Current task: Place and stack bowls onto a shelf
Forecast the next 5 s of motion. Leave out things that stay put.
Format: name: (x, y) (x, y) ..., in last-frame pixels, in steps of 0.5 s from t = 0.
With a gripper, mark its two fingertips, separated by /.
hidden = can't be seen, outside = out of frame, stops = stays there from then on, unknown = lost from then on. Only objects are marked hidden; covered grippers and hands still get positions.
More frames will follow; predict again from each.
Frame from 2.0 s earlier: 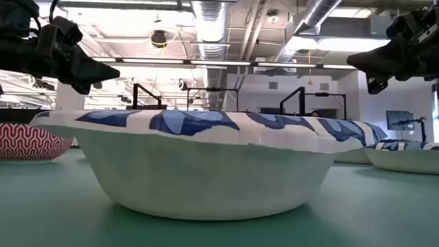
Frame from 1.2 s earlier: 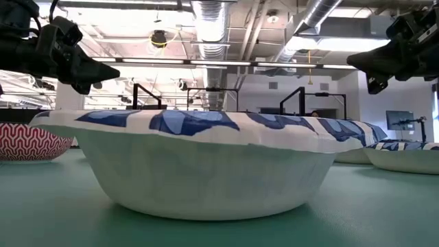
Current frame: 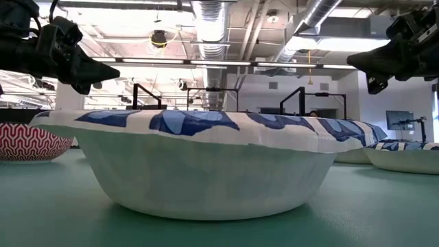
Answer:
blue-patterned white paper bowl: (357, 150) (357, 150) (357, 150) (357, 150) (357, 150) (357, 150) (357, 150) (357, 150) (360, 139) (333, 96) (284, 36)
robot's left gripper: (118, 73)/(118, 73) (119, 71)/(119, 71) (120, 75)/(120, 75) (122, 60)/(122, 53) (136, 37)/(136, 25) (158, 43)/(162, 34) (168, 46)/(171, 38) (168, 46)/(171, 38) (168, 46)/(171, 38) (169, 40)/(173, 33) (169, 39)/(173, 32)
robot's right gripper: (348, 63)/(347, 65) (348, 63)/(347, 64) (342, 58)/(342, 59) (335, 44)/(335, 46) (332, 59)/(337, 64) (366, 109)/(380, 111) (390, 141)/(406, 139) (392, 155)/(404, 152) (394, 133)/(395, 133) (369, 85)/(370, 86) (302, 49)/(302, 49)

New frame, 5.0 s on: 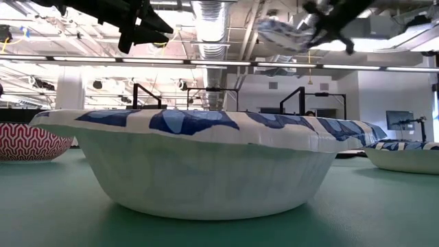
blue-patterned white paper bowl: (284, 36) (229, 73) (239, 111) (248, 119) hidden hidden hidden hidden hidden hidden hidden
robot's left gripper: (169, 39)/(173, 32) (168, 45)/(171, 38) (167, 47)/(171, 39) (165, 52)/(169, 45) (164, 53)/(168, 46) (170, 55)/(174, 48) (171, 56)/(175, 48) (172, 55)/(176, 47) stops
robot's right gripper: (302, 49)/(302, 49) (256, 77)/(256, 77) (258, 104)/(259, 104) (266, 107)/(270, 106) (268, 96)/(280, 93) (269, 75)/(277, 77) (342, 83)/(348, 84) (417, 114)/(421, 113) (405, 128)/(412, 125) (391, 133)/(392, 132) (395, 148)/(395, 147)

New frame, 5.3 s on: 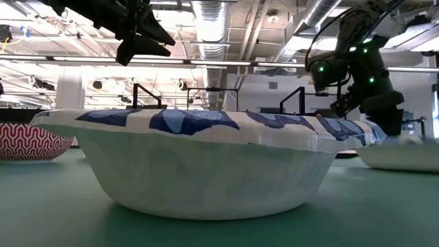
blue-patterned white paper bowl: (406, 154) (360, 125) (289, 80) (264, 68) (252, 75) (244, 80) hidden hidden hidden hidden hidden
robot's left gripper: (171, 52)/(175, 43) (184, 41)/(187, 31) (233, 37)/(238, 29) (239, 51)/(244, 47) (233, 57)/(233, 57) (231, 88)/(231, 88) (231, 105)/(235, 102) (220, 113)/(231, 109) (224, 66)/(231, 58) (229, 41)/(232, 33) (231, 41)/(233, 33)
robot's right gripper: (398, 147)/(398, 147) (360, 107)/(361, 107) (304, 69)/(304, 69) (293, 59)/(293, 59) (296, 54)/(300, 55) (311, 31)/(319, 35) (324, 35)/(332, 39) (340, 52)/(347, 55) (410, 103)/(413, 107) outside outside

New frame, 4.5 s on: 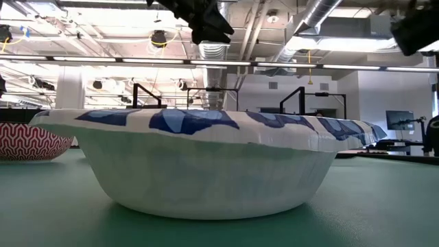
blue-patterned white paper bowl: hidden hidden hidden (427, 136) (373, 110) (306, 77) (279, 83) (252, 90) hidden hidden hidden
robot's left gripper: (229, 41)/(232, 33) (231, 41)/(233, 33) (226, 48)/(228, 39) (228, 46)/(230, 37) (229, 45)/(232, 36) (222, 53)/(228, 46) (203, 65)/(210, 59) (202, 62)/(210, 56) (202, 62)/(210, 56) (202, 62)/(210, 56) (212, 58)/(220, 52)
robot's right gripper: outside outside outside outside (421, 103)/(422, 103) (308, 64)/(309, 64) (272, 56)/(273, 56) (267, 79)/(268, 78) (271, 83)/(271, 83) (270, 84)/(275, 85) (265, 80)/(273, 82)

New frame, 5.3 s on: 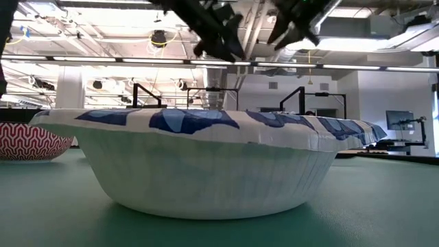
blue-patterned white paper bowl: (209, 162) (209, 162) (209, 162) (209, 162) (209, 162) (209, 162) (217, 161) (227, 160) (254, 160) (256, 160) (256, 141)
robot's left gripper: (235, 62)/(244, 58) (245, 103)/(255, 100) (229, 124)/(239, 124) (232, 112)/(242, 109) (226, 73)/(234, 67) (223, 62)/(227, 52) (198, 44)/(197, 30) (187, 43)/(185, 29) (183, 48)/(181, 35) (186, 47)/(185, 35) (188, 44)/(187, 34)
robot's right gripper: (265, 46)/(272, 51) (285, 15)/(291, 22) (291, 16)/(298, 23) (292, 17)/(299, 24) (297, 38)/(306, 44) (294, 57)/(306, 64) (273, 90)/(289, 99) (267, 124)/(280, 138) (284, 139)/(286, 141) (300, 136)/(310, 144) (287, 137)/(288, 137)

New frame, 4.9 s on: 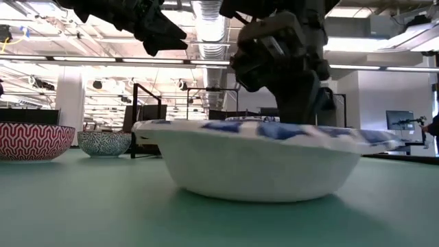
blue-patterned white paper bowl: (264, 158) (225, 71) (244, 91) (260, 111) (259, 126) stops
orange patterned ceramic bowl: hidden (224, 146) (224, 146) (224, 146) (224, 146) (224, 146) (224, 146) (224, 146) (226, 146) (204, 122) (192, 95)
robot's left gripper: (187, 45)/(186, 36) (187, 46)/(188, 37) (184, 54)/(187, 46) (179, 60)/(184, 53) (177, 60)/(183, 51) (174, 53)/(180, 43) (182, 51)/(185, 39) (171, 67)/(172, 55) (164, 71)/(165, 59) (163, 68)/(164, 54) (164, 68)/(165, 55)
robot's right gripper: (294, 146)/(295, 147) (253, 71)/(253, 71) (271, 78)/(272, 78) (274, 94)/(276, 94) (260, 85)/(267, 90) (233, 66)/(240, 75) (242, 82)/(255, 90) (241, 133)/(258, 138) (251, 149)/(255, 150) (226, 122)/(228, 122) (209, 82)/(211, 83)

